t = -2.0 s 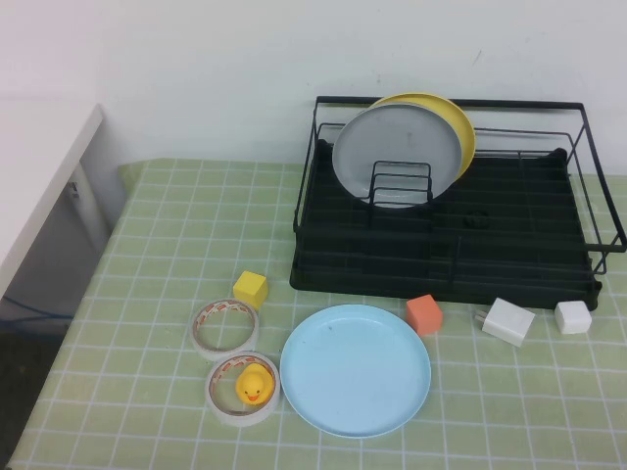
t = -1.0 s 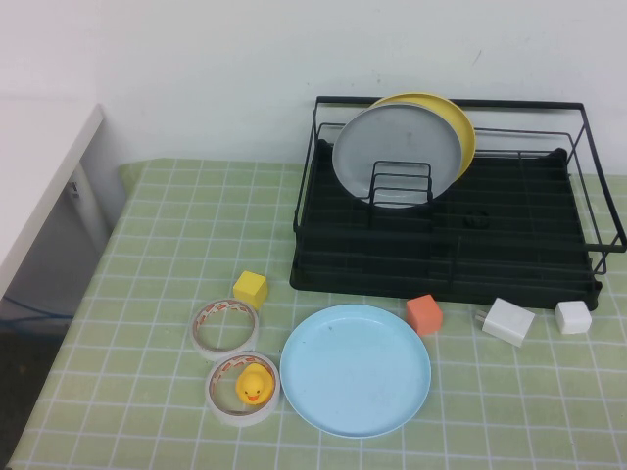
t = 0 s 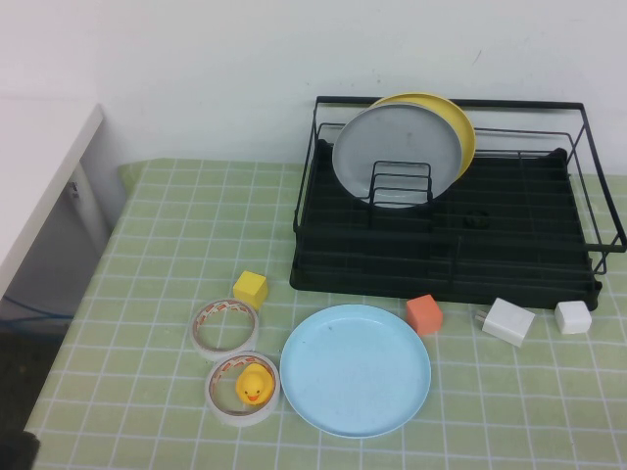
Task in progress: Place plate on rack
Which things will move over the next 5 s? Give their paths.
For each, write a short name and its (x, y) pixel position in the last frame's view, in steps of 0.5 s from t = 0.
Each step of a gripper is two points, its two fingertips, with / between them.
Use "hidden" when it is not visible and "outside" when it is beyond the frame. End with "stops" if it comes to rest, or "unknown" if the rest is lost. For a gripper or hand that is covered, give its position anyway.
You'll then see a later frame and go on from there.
light blue plate: (356, 370) (356, 370) (356, 370) (356, 370) (356, 370) (356, 370) (356, 370) (361, 351) (368, 319) (387, 293) (450, 289)
robot's left gripper: (27, 441)/(27, 441) outside (36, 382)/(36, 382) (118, 343)/(138, 343) (245, 317)/(282, 325) (282, 331)/(315, 337) (291, 359)/(320, 361) (301, 370)/(302, 370) (291, 365)/(292, 365) (315, 263)/(315, 263) (376, 265)/(376, 266)
robot's right gripper: outside outside outside outside outside outside outside outside outside outside (595, 311)/(623, 298)

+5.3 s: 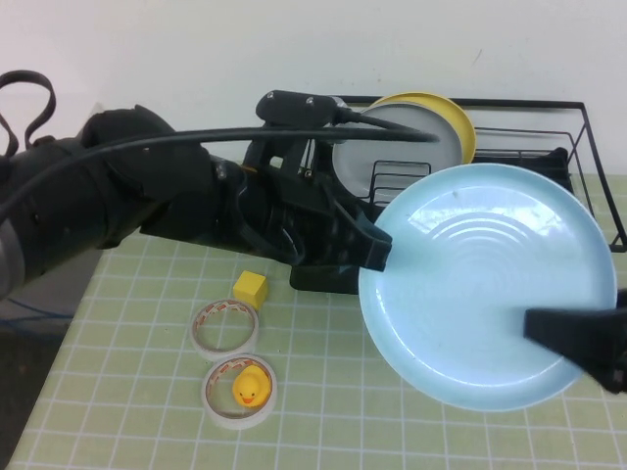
light blue plate: (488, 287) (483, 268) (470, 204) (451, 117) (414, 89) (406, 110) (408, 129) (410, 146) (413, 168) stops
robot's left gripper: (389, 246)/(389, 246) (372, 253)/(381, 257) (297, 222)/(328, 229) (173, 289)/(174, 289) (173, 323)/(173, 323) (177, 334)/(177, 334) (175, 330)/(175, 330) (175, 329)/(175, 329) (176, 331)/(176, 331) (145, 350)/(145, 350) (69, 421)/(69, 421)
robot's right gripper: (529, 317)/(552, 304) (520, 301)/(527, 295) (513, 230)/(521, 224) (488, 121)/(495, 112) (447, 86)/(452, 77) (434, 105)/(439, 97) (440, 131)/(445, 122) (439, 132)/(448, 119) (440, 120)/(461, 100) (449, 12)/outside outside

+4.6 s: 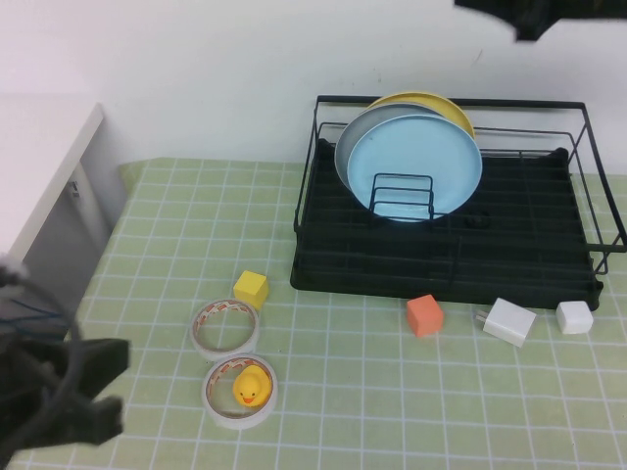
robot's left gripper: (127, 352)/(127, 352) (54, 425)/(54, 425) outside outside outside outside outside outside outside outside outside

